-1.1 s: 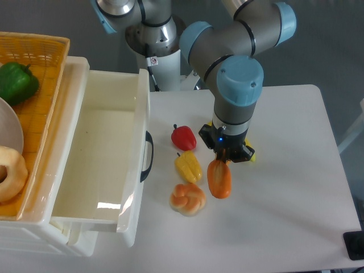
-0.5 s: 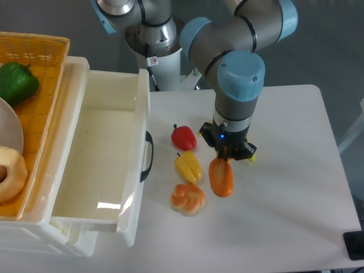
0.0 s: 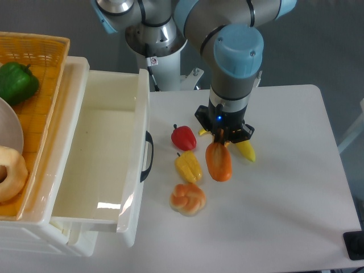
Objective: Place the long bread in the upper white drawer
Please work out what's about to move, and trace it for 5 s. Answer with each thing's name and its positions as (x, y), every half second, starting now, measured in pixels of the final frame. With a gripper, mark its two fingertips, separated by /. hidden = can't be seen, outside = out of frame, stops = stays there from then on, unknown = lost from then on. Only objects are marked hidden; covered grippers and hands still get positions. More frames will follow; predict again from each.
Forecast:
long orange bread: (218, 140) (204, 134) (190, 127) (179, 122) (174, 110) (163, 102) (150, 106) (137, 115) (125, 125) (117, 131) (112, 139)
gripper: (222, 143)/(219, 142) (209, 135)/(206, 134) (193, 130)/(190, 128) (181, 125)/(178, 124) (178, 116)/(174, 115) (167, 103)/(162, 102) (157, 110)/(152, 109) (138, 123)/(133, 122) (129, 132)/(123, 130) (124, 137)/(117, 136) (118, 145)/(110, 143)

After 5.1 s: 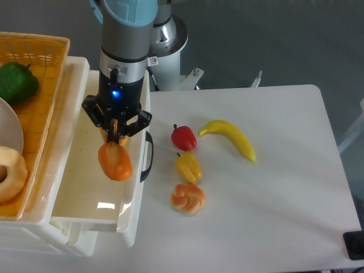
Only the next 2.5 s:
long orange bread: (111, 141) (107, 151) (104, 161) (101, 169) stops
gripper: (118, 146)/(110, 144) (121, 151)/(103, 145) (122, 151)/(101, 144) (160, 147)/(136, 142) (202, 144)/(163, 140) (232, 151)/(193, 149)

